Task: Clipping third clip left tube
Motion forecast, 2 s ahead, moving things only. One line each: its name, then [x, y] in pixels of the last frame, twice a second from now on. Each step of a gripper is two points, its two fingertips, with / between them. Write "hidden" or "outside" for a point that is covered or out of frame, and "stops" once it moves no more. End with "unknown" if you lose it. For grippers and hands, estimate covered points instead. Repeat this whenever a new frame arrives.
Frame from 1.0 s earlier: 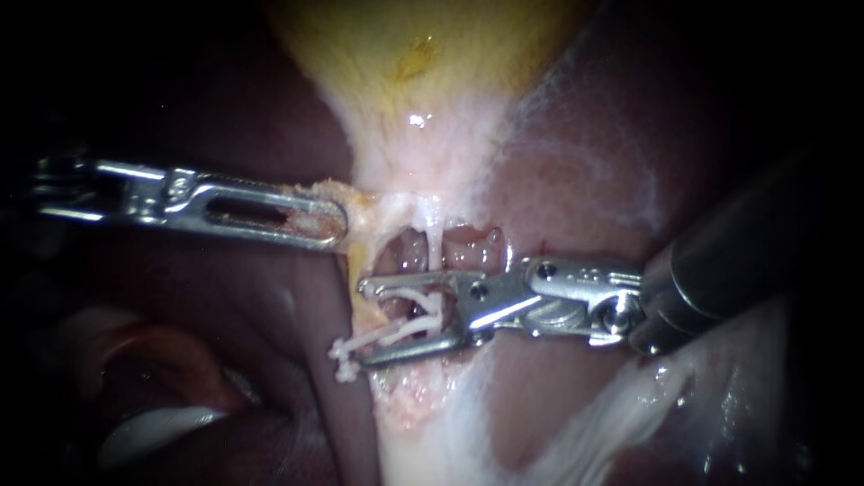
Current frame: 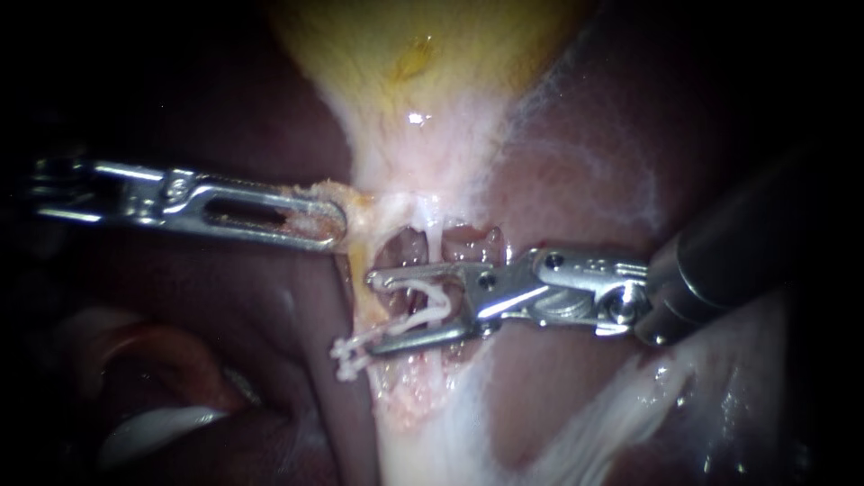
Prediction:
white surgical clip: [413, 305] [420, 296] [382, 297] [379, 287] [376, 276]
yellowish tissue tube: [363, 289] [377, 290] [377, 292] [382, 289] [386, 287]
right gripper: [370, 279]/[366, 350] [381, 271]/[374, 339] [335, 274]/[335, 342] [332, 273]/[331, 318] [329, 273]/[327, 294]

